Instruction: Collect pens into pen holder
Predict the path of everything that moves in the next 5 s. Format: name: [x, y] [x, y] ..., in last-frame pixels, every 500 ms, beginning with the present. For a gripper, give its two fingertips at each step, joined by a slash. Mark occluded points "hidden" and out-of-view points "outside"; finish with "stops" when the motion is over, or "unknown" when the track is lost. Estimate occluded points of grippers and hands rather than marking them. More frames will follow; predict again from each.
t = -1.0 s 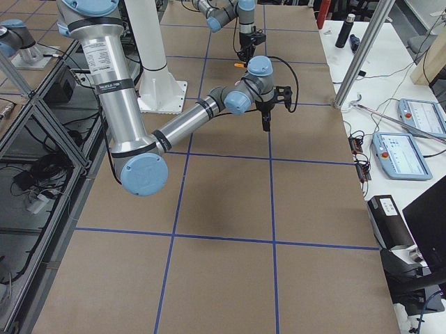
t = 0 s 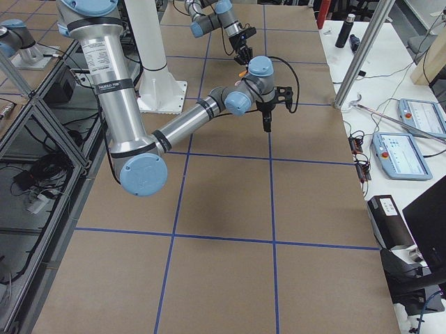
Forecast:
orange pen: [246, 71] [246, 74] [246, 78] [245, 80] stops
robot's left gripper: [252, 70]/[250, 71] [251, 78]/[249, 79] [251, 79]/[249, 81] [252, 73]/[245, 78] [257, 52]/[249, 58] [255, 36]/[251, 42] [257, 16]/[254, 23] [255, 7]/[254, 13] outside/[259, 4] outside/[260, 1] outside
robot's right gripper: [269, 114]/[269, 131] [269, 115]/[269, 132] [269, 115]/[269, 132] [269, 115]/[269, 132] [271, 120]/[271, 136] [273, 143]/[275, 161] [274, 180]/[278, 201] [270, 201]/[272, 224] [269, 201]/[270, 225] [269, 200]/[270, 224] [256, 204]/[257, 228]

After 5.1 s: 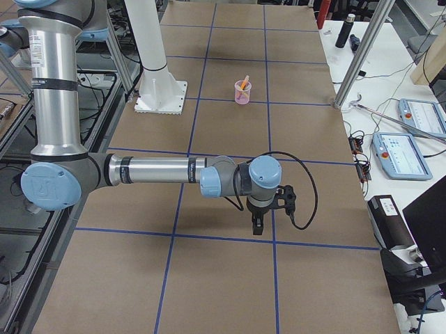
robot's left gripper: outside outside/[245, 1] outside outside outside stops
robot's right gripper: [255, 205]/[256, 229] [247, 212]/[246, 237] [245, 214]/[243, 239] [242, 217]/[240, 241] [242, 220]/[240, 245] stops

